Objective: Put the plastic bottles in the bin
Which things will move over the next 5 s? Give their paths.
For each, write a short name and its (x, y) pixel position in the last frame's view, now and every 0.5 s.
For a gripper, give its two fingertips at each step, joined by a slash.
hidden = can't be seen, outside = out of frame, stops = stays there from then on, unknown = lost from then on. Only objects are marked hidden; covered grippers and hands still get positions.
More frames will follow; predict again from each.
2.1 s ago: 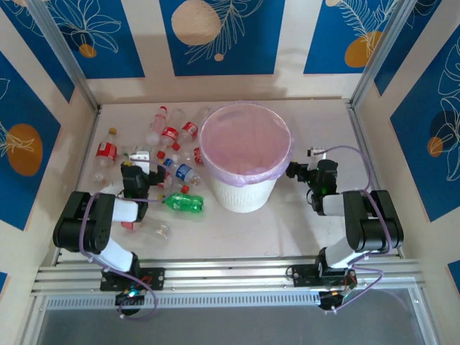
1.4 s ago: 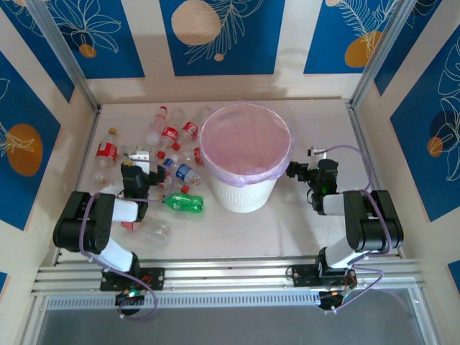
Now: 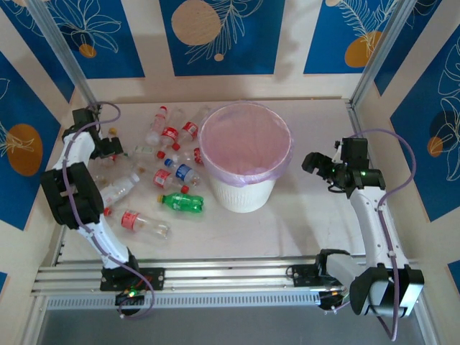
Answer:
clear bottle with yellow cap and red label: (105, 157) (105, 157) (102, 151) (111, 136) (144, 122) (166, 118) (176, 121) (185, 125) (191, 115) (219, 90) (238, 98)
robot's left gripper: (91, 159)/(116, 152) (99, 174)/(120, 167) (102, 173)/(117, 168) (91, 148)/(105, 143) (146, 136)/(157, 134) (171, 140)/(178, 142) (186, 147)/(192, 151) (190, 147)/(196, 151) (185, 141)/(199, 152) (174, 158)/(191, 165) (153, 182)/(174, 175)
robot's right gripper: (309, 164)/(333, 176) (311, 164)/(335, 175) (312, 162)/(337, 174) (316, 152)/(341, 164) (281, 122)/(304, 122) (194, 113)/(212, 103) (178, 105)/(197, 99) (180, 106)/(192, 103) (178, 101)/(190, 98) (216, 56)/(228, 54) (246, 94)/(260, 90)

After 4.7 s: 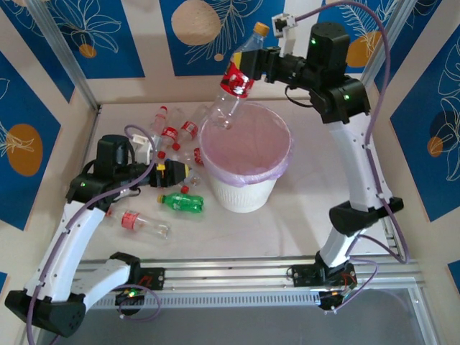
clear bottle with yellow cap and red label: (236, 80) (239, 109) (241, 139) (241, 157) (238, 161) (234, 158) stops
robot's left gripper: (168, 169)/(187, 169) (144, 184)/(165, 175) (133, 186)/(154, 173) (127, 186)/(149, 174) (126, 188)/(148, 176) (122, 189)/(144, 175) (125, 197)/(148, 184) (159, 206)/(173, 187) (166, 207)/(174, 190) (168, 204)/(173, 193) (165, 185)/(171, 173)
robot's right gripper: (236, 57)/(249, 55) (246, 112)/(260, 107) (235, 135)/(248, 129) (231, 147)/(243, 140) (228, 149)/(243, 140) (227, 142)/(244, 132) (243, 119)/(263, 109) (259, 126)/(281, 119) (265, 128)/(287, 121) (266, 128)/(288, 121) (257, 132)/(279, 122)

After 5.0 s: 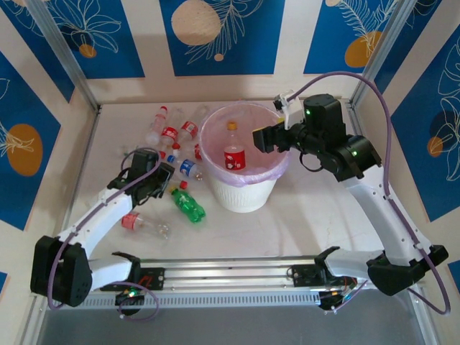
green plastic bottle: (188, 205) (186, 198) (185, 190) (181, 175) (172, 148) (174, 138) (178, 132) (206, 117) (239, 122) (247, 144) hidden
robot's left gripper: (165, 185)/(171, 173) (172, 208)/(183, 189) (174, 209)/(182, 196) (158, 154)/(166, 142) (162, 134)/(171, 126) (167, 126)/(175, 118) (167, 127)/(177, 113) (143, 141)/(158, 123) (136, 205)/(155, 187) (136, 228)/(155, 208) (139, 233)/(156, 213)
robot's right gripper: (257, 132)/(279, 122) (255, 134)/(278, 123) (255, 136)/(278, 125) (221, 156)/(240, 138) (169, 158)/(186, 139) (167, 148)/(182, 136) (170, 145)/(182, 136) (193, 120)/(205, 112) (238, 134)/(251, 128) (241, 153)/(254, 147) (238, 159)/(253, 152)

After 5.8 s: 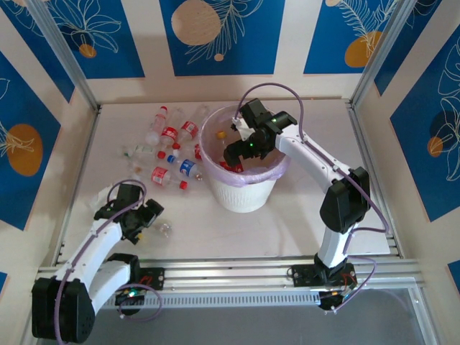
clear bottle with red cap and red label: (140, 222) (142, 218) (141, 215) (146, 193) (159, 157) (180, 129) (184, 127) (185, 125) (195, 110) (247, 101) (244, 134)
robot's left gripper: (141, 233)/(158, 213) (144, 230)/(155, 215) (145, 226)/(154, 215) (150, 203)/(155, 194) (164, 164)/(169, 157) (180, 141)/(186, 140) (183, 139)/(188, 141) (182, 139)/(189, 142) (178, 145)/(192, 152) (173, 158)/(190, 157) (148, 167)/(170, 159)
robot's right gripper: (232, 161)/(254, 151) (239, 144)/(263, 132) (251, 138)/(276, 130) (256, 133)/(280, 128) (247, 131)/(270, 126) (199, 123)/(221, 114) (173, 113)/(195, 107) (171, 113)/(184, 110) (187, 94)/(200, 91) (239, 90)/(253, 87) (237, 127)/(249, 122)

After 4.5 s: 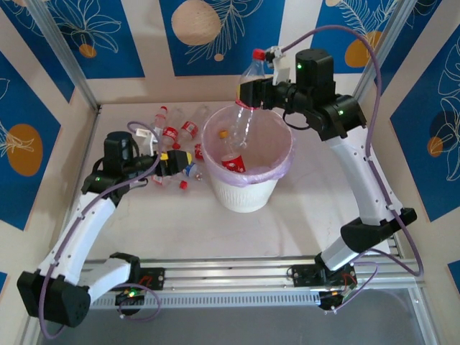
clear bottle with red cap and red label: (247, 101) (244, 134) (240, 152) (239, 155) (243, 153) stops
clear bottle with white cap and white label: (109, 188) (109, 188) (109, 188) (109, 188) (109, 188) (111, 180) (115, 167) (119, 155) (149, 140) (169, 140) (173, 139)
robot's left gripper: (174, 158)/(190, 157) (149, 166)/(170, 158) (115, 183)/(133, 165) (113, 198)/(122, 175) (109, 201)/(111, 178) (113, 199)/(111, 179) (114, 195)/(112, 182) (110, 172)/(115, 158) (154, 142)/(164, 138) (175, 141)/(180, 144) (179, 139)/(183, 144)
robot's right gripper: (239, 89)/(253, 86) (237, 127)/(249, 122) (228, 146)/(239, 141) (224, 148)/(240, 139) (234, 136)/(252, 125) (243, 139)/(262, 129) (246, 139)/(266, 129) (249, 139)/(269, 132) (207, 127)/(227, 116) (182, 127)/(198, 118) (169, 125)/(184, 119)

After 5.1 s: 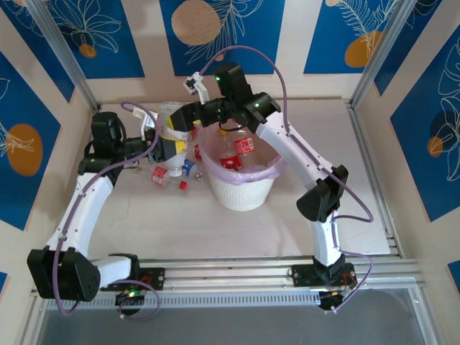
clear bottle with yellow cap and red label: (231, 163) (231, 163) (231, 163) (231, 163) (231, 163) (230, 164) (229, 167) (229, 168) (230, 167) (241, 167) (249, 166)
clear bottle with red cap and red label: (245, 152) (245, 152) (245, 152) (245, 152) (245, 152) (245, 152) (243, 163) (244, 163) (245, 163) (255, 162) (262, 162)
clear bottle with white cap and white label: (174, 138) (175, 136) (179, 128) (222, 83) (255, 110) (262, 128) (256, 141) (251, 155) (250, 162) (260, 161) (267, 161)
white bin with purple liner: (244, 153) (244, 153) (244, 153) (244, 153) (244, 153) (244, 153) (245, 153) (246, 153) (247, 153) (258, 153) (265, 152)
robot's left gripper: (180, 139)/(184, 144) (182, 138)/(186, 144) (178, 139)/(186, 150) (166, 139)/(179, 155) (175, 133)/(192, 135) (195, 126)/(212, 129) (199, 125)/(213, 128) (200, 125)/(214, 128) (207, 128)/(221, 130) (224, 127)/(238, 130) (209, 122)/(234, 127)
robot's right gripper: (168, 125)/(181, 119) (168, 123)/(178, 119) (169, 115)/(179, 111) (216, 71)/(229, 66) (250, 97)/(268, 92) (252, 117)/(269, 112) (246, 132)/(262, 126) (239, 132)/(261, 124) (262, 113)/(287, 106) (292, 135)/(312, 136) (294, 130)/(313, 131)

